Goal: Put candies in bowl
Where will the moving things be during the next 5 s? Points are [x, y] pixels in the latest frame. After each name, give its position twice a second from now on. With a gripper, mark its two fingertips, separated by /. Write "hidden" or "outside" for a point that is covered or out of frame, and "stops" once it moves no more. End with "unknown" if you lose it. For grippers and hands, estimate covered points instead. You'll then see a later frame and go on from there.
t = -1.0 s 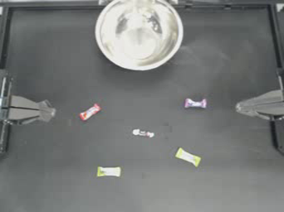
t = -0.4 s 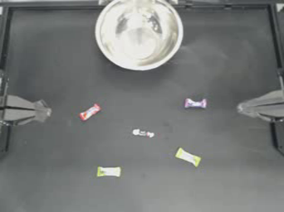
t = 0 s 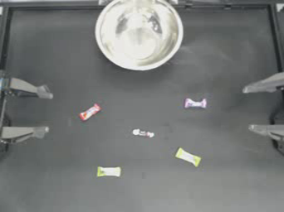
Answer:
red wrapped candy: [90, 112] [90, 112] [90, 112] [90, 112] [90, 112] [90, 112] [90, 112] [90, 112] [93, 107] [97, 98] [101, 90]
left gripper: [52, 96]/[48, 129] [59, 72]/[66, 96] [66, 75]/[77, 96] [75, 87]/[85, 107] [82, 95]/[91, 115] [87, 99]/[96, 118] [89, 101]/[99, 118] [90, 106]/[96, 116] [92, 104]/[96, 109] [96, 96]/[99, 100] [99, 87]/[103, 92]
right gripper: [243, 91]/[249, 127] [239, 92]/[245, 128] [237, 92]/[243, 128] stops

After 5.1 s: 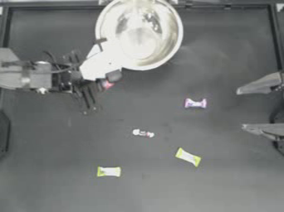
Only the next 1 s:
red wrapped candy: [102, 88] [114, 38] [132, 32]
left gripper: [100, 85]/[104, 90] [114, 36]/[117, 40] [131, 30]/[134, 35]
right gripper: [237, 92]/[242, 127] [231, 92]/[235, 125] [225, 88]/[228, 121]

